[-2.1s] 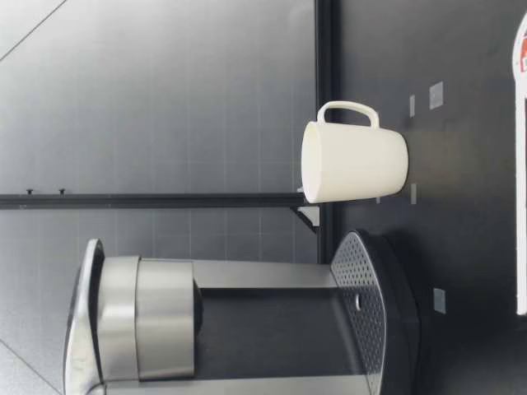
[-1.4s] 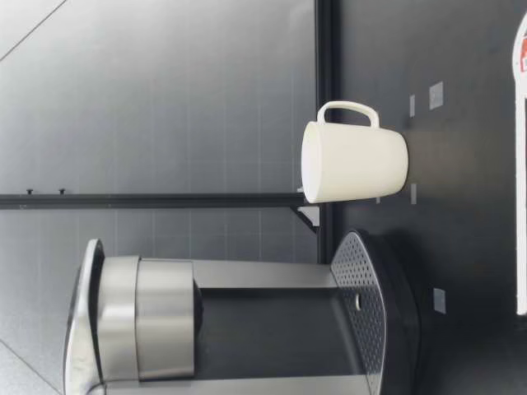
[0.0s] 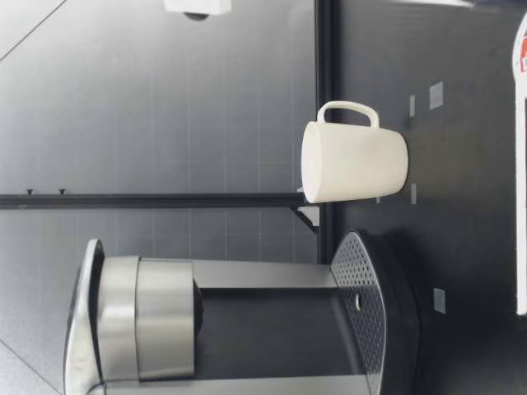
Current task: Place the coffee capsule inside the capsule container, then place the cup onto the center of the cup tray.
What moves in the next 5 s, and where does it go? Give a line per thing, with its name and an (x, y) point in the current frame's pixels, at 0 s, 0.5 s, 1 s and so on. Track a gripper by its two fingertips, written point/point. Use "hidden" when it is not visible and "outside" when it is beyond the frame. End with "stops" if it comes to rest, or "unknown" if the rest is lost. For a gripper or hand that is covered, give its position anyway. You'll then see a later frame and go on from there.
white coffee capsule: (522, 51) (522, 51) (522, 51) (522, 51) (476, 61) (418, 74) (360, 87) (366, 76) (373, 65) stops
left gripper: outside outside outside outside outside outside (154, 337)/(151, 336) (145, 333)/(142, 332) (136, 329)/(133, 328) (106, 324)/(103, 322) (78, 317)/(76, 315)
right gripper: (525, 0)/(520, 2) (525, 10)/(523, 38) (525, 27)/(522, 62) (525, 44)/(519, 78) (476, 54)/(464, 82) (412, 63)/(396, 83) (348, 71)/(328, 85) (356, 59)/(332, 74) (364, 47)/(336, 63) stops

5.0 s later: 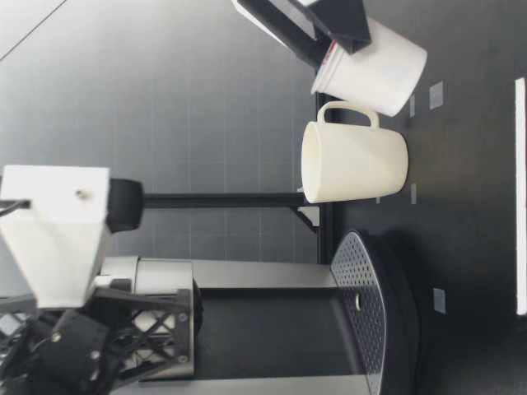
white coffee capsule: (370, 65) (287, 81) (202, 103) (107, 146) (61, 174) (31, 205) (57, 244) (62, 258) (74, 266) (86, 274) (102, 281)
silver coffee machine lid: (95, 319) (79, 321) (62, 324) (43, 329) stops
left gripper: (78, 317)/(76, 315) (37, 309)/(35, 307) (3, 305)/(2, 304) (0, 317)/(0, 315) outside outside outside outside outside outside outside
right gripper: (361, 48)/(333, 64) (271, 63)/(256, 75) (180, 85)/(178, 91) (82, 133)/(103, 128) (37, 169)/(59, 161) (10, 208)/(29, 197) (42, 253)/(55, 237) (50, 268)/(60, 252) (64, 277)/(72, 260) (79, 286)/(84, 268) (85, 291)/(90, 273)

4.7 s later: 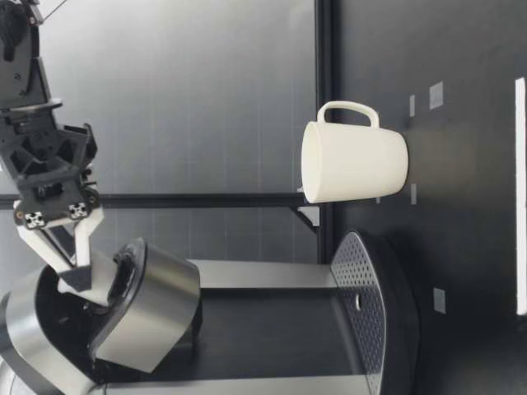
white coffee capsule: (91, 277) (110, 284) (111, 288) (112, 293) hidden hidden hidden hidden hidden hidden hidden
silver coffee machine lid: (41, 331) (41, 331) (45, 329) (48, 328) (65, 325) (83, 322) (91, 320) (97, 320) stops
left gripper: outside outside outside outside (0, 329)/(0, 328) (19, 323)/(18, 321) (29, 312)/(26, 309) (24, 300)/(21, 297) (21, 315)/(18, 312) (21, 350)/(18, 346) outside
right gripper: (85, 290)/(89, 272) (86, 292)/(91, 274) (50, 253)/(53, 237) (14, 213)/(15, 201) (0, 193)/(0, 183) (0, 167)/(0, 161) (27, 143)/(27, 139) (72, 127)/(71, 124) (121, 104)/(114, 103) (181, 84)/(169, 87) (249, 90)/(239, 96)

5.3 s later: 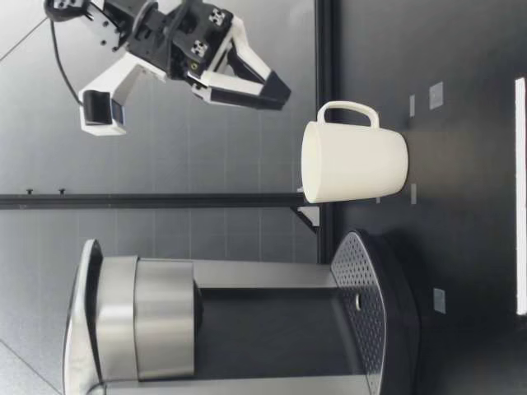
cream mug: (353, 158) (353, 158) (353, 158) (353, 158) (351, 161) (332, 179) (311, 229) (310, 257) (311, 281) (315, 287) (317, 289)
right gripper: (287, 98)/(278, 105) (309, 104)/(302, 110) (331, 111)/(325, 115) (349, 117)/(344, 119) (345, 121)/(342, 122) (324, 138)/(321, 139) (304, 188)/(302, 188) (304, 218)/(302, 217) (305, 243)/(303, 242) (310, 247)/(308, 245) (303, 240)/(309, 227)

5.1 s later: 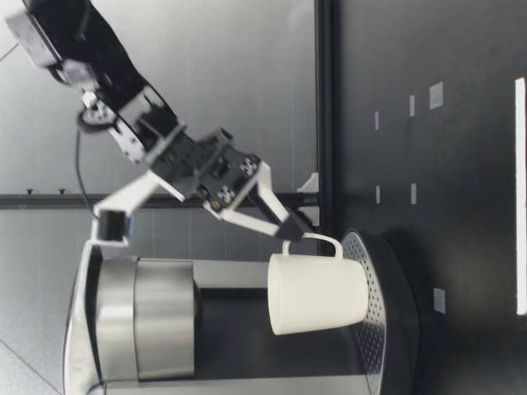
left gripper: outside outside (9, 353)/(6, 350) (37, 335)/(34, 331) (65, 321)/(63, 317) (67, 318)/(64, 314) (64, 319)/(62, 315) (47, 306)/(44, 302) (57, 301)/(54, 297) (66, 296)/(64, 292) outside
right gripper: (301, 239)/(310, 223) (276, 190)/(279, 181) (250, 141)/(248, 140) (250, 136)/(248, 134) (254, 133)/(251, 132) (257, 132)/(254, 130) (257, 132)/(254, 130) (255, 132)/(253, 131) (256, 132)/(253, 130) (257, 131)/(254, 129) (224, 128)/(221, 125)

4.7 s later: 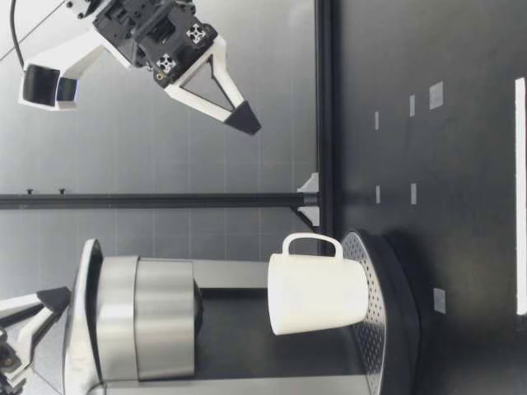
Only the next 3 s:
left gripper: (70, 294)/(68, 290) outside outside outside outside outside (18, 329)/(15, 329)
right gripper: (257, 131)/(254, 129) (202, 126)/(199, 123) (146, 120)/(144, 117) (96, 114)/(94, 109) (63, 101)/(63, 97) (30, 88)/(32, 85) (3, 78)/(7, 76)

